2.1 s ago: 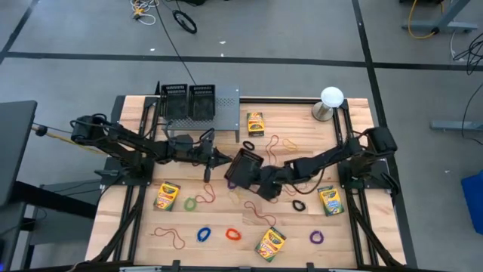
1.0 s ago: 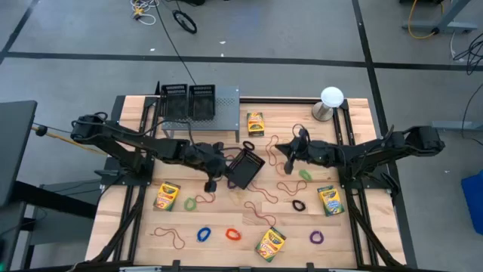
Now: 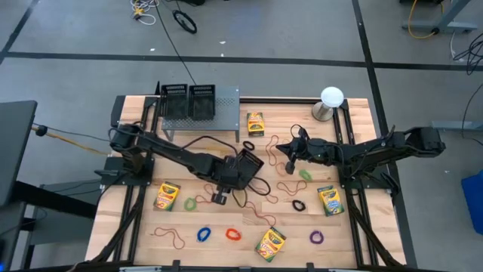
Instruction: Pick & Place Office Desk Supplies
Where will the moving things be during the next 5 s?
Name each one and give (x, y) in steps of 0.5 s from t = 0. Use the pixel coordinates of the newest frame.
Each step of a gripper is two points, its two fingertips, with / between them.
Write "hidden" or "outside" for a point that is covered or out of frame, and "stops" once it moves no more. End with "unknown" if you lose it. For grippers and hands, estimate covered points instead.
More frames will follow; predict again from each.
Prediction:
black plastic basket: (244, 168) (241, 146) (236, 120) (227, 103) stops
robot's left gripper: (234, 180)/(233, 185) (237, 178)/(237, 179) (231, 129)/(231, 130) (227, 119)/(227, 120) (225, 118)/(226, 120) (225, 115)/(226, 121) (227, 111)/(228, 117) (225, 109)/(226, 114) (220, 105)/(220, 105) (231, 149)/(231, 150) (238, 160)/(238, 161)
robot's right gripper: (276, 147)/(276, 146) (276, 147)/(276, 146) (276, 147)/(276, 146) (275, 147)/(276, 147) (275, 147)/(276, 147) (275, 148)/(275, 147) (275, 148)/(275, 147) (275, 151)/(275, 151) (275, 151)/(275, 151) (275, 151)/(275, 151) (286, 162)/(287, 160)

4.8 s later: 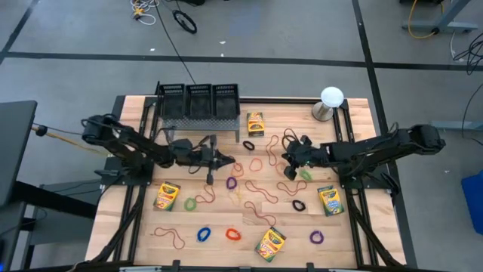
red rubber band: (292, 188) (292, 188) hidden hidden hidden hidden hidden hidden hidden hidden (245, 143)
robot's left gripper: (236, 160)/(236, 161) (237, 157)/(237, 157) (223, 149)/(223, 149) (223, 149)/(223, 150) (217, 145)/(217, 145) (209, 140)/(209, 140) stops
robot's right gripper: (282, 156)/(283, 156) (289, 176)/(291, 171) (286, 190)/(289, 183) (288, 192)/(290, 185) (286, 188)/(286, 188) (284, 181)/(285, 180) (287, 191)/(288, 186) (286, 192)/(289, 188) (284, 191)/(284, 191) (262, 179)/(262, 179) (239, 122)/(239, 122)

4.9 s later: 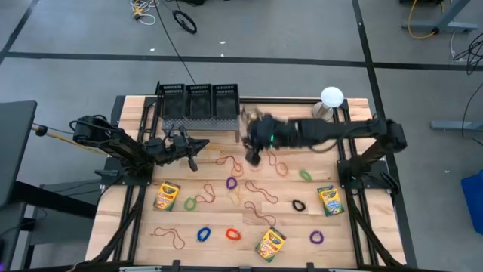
red rubber band: (247, 146) (238, 133) (230, 120) (222, 107) stops
robot's left gripper: (210, 141)/(210, 141) (210, 141)/(210, 141) (210, 141)/(210, 141) (210, 141)/(210, 141) (210, 141)/(210, 142) (210, 141)/(210, 141) (220, 151)/(220, 151) (216, 178)/(216, 179) (191, 194)/(192, 202) (192, 193)/(192, 201) (191, 192)/(191, 192)
robot's right gripper: (242, 137)/(242, 137) (230, 86)/(230, 86) (225, 90)/(225, 90) (224, 95)/(226, 91) (238, 109)/(239, 108) (257, 147)/(257, 146) (267, 153)/(267, 152) (269, 158)/(269, 157) stops

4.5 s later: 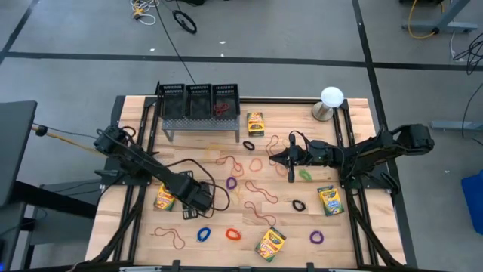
green hair tie: hidden hidden hidden (173, 114) (173, 101) (173, 99) (171, 100) hidden (171, 100) stops
robot's left gripper: (192, 193)/(192, 201) (191, 192)/(191, 192) (190, 158)/(191, 159) (166, 106)/(167, 107) (165, 95)/(166, 95) (165, 95)/(169, 98) (175, 91)/(177, 93) (209, 131)/(209, 131) (220, 162)/(220, 163) (230, 165)/(230, 166) (233, 166)/(233, 167)
robot's right gripper: (269, 159)/(269, 158) (269, 159)/(269, 158) (269, 159)/(269, 158) (269, 159)/(269, 158) (269, 158)/(269, 158) (269, 158)/(269, 158) (269, 159)/(269, 158) (269, 158)/(269, 158) (269, 159)/(269, 158) (273, 149)/(273, 148) (273, 152)/(278, 148)

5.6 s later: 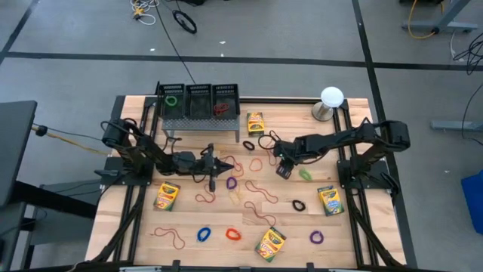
orange rubber band: hidden hidden hidden (248, 122) (234, 105) (226, 99) stops
robot's left gripper: (234, 167)/(234, 167) (233, 167)/(233, 167) (225, 161)/(225, 161) (221, 160)/(221, 160) (221, 160)/(221, 160) (221, 160)/(221, 160) (221, 160)/(221, 160) (221, 160)/(221, 160) (223, 160)/(223, 160) (230, 166)/(230, 166) (236, 183)/(236, 184)
robot's right gripper: (283, 164)/(287, 158) (283, 163)/(284, 163) (275, 158)/(275, 158) (245, 116)/(245, 116) (229, 93)/(229, 93) (226, 93)/(229, 89) (219, 121)/(219, 121) (218, 146)/(218, 146) (254, 159)/(254, 159) (265, 158)/(265, 158) (266, 159)/(266, 159)

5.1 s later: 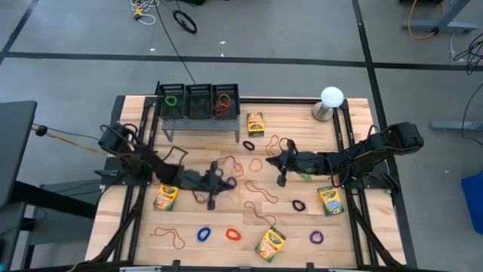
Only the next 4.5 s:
purple hair tie: (232, 183) (232, 183) (232, 183) (232, 183) (232, 183) hidden hidden (211, 170) (211, 170) hidden
robot's left gripper: (234, 187)/(234, 187) (231, 198)/(231, 202) (229, 187)/(229, 196) (236, 175)/(238, 184) (231, 180)/(233, 189) (233, 179)/(234, 187) (229, 183)/(229, 184) (214, 165)/(214, 165) (200, 156)/(200, 158) (214, 166)/(214, 173)

